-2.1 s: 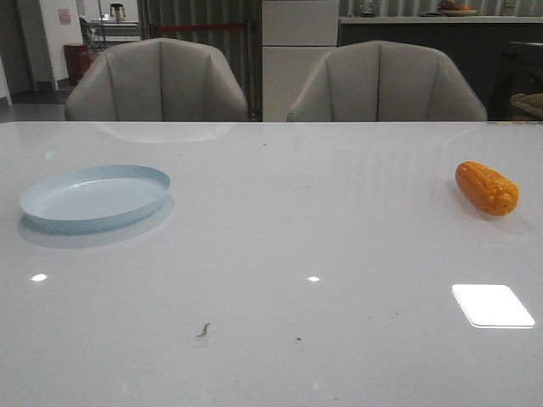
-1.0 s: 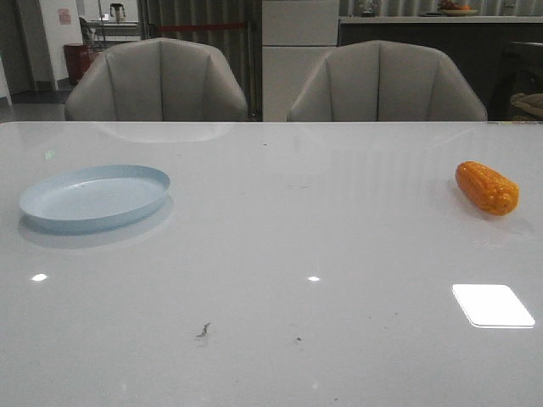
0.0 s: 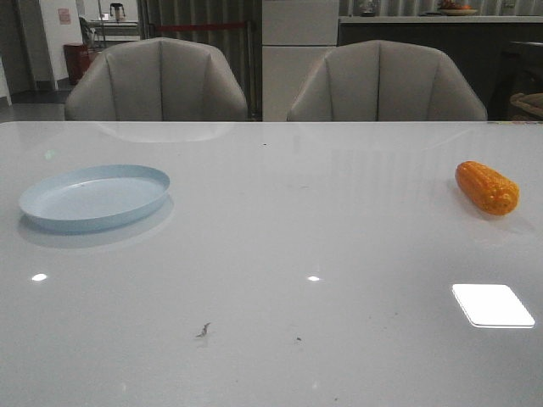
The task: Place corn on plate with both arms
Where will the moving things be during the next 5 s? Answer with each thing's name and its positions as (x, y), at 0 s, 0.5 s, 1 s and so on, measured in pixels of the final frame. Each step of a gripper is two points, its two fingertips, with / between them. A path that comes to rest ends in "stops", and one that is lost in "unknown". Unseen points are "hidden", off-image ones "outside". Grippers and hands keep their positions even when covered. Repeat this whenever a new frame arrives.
light blue plate: (95, 198) (95, 198) (95, 198) (95, 198) (95, 198) (102, 196) (115, 192) (198, 165) (269, 170) (285, 203) (285, 205)
robot's left gripper: outside outside outside outside/(10, 65) outside/(39, 174) (18, 208)/(48, 203) (46, 199)/(55, 196) (123, 151)/(131, 147) (217, 169)/(225, 165) (214, 197)/(234, 191) (210, 175)/(239, 168)

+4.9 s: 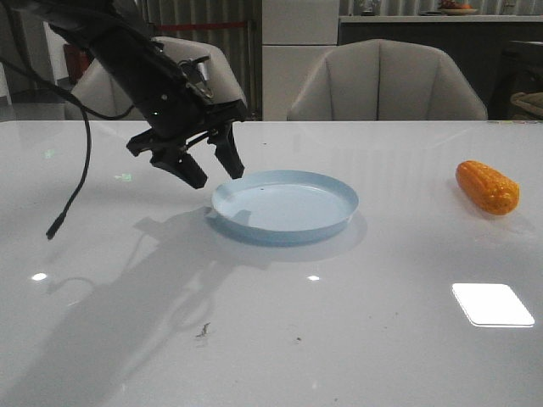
orange corn cob: (487, 187) (487, 187) (487, 187) (487, 187) (487, 187) (486, 186) (478, 171) (341, 156) (283, 187) (281, 203) (281, 203)
robot's left gripper: (211, 188)/(240, 180) (158, 51)/(186, 45) outside outside outside outside outside outside outside outside outside
robot's right gripper: outside outside outside (500, 126)/outside (480, 159)/(519, 163) (471, 186)/(516, 192) (459, 176)/(496, 180) (316, 140)/(349, 139) (261, 220)/(299, 214) (254, 134)/(295, 132) outside

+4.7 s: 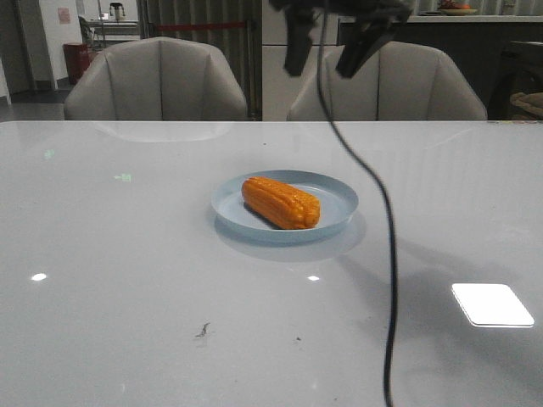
robot's right gripper: (293, 74)/(336, 77) outside outside outside outside stops

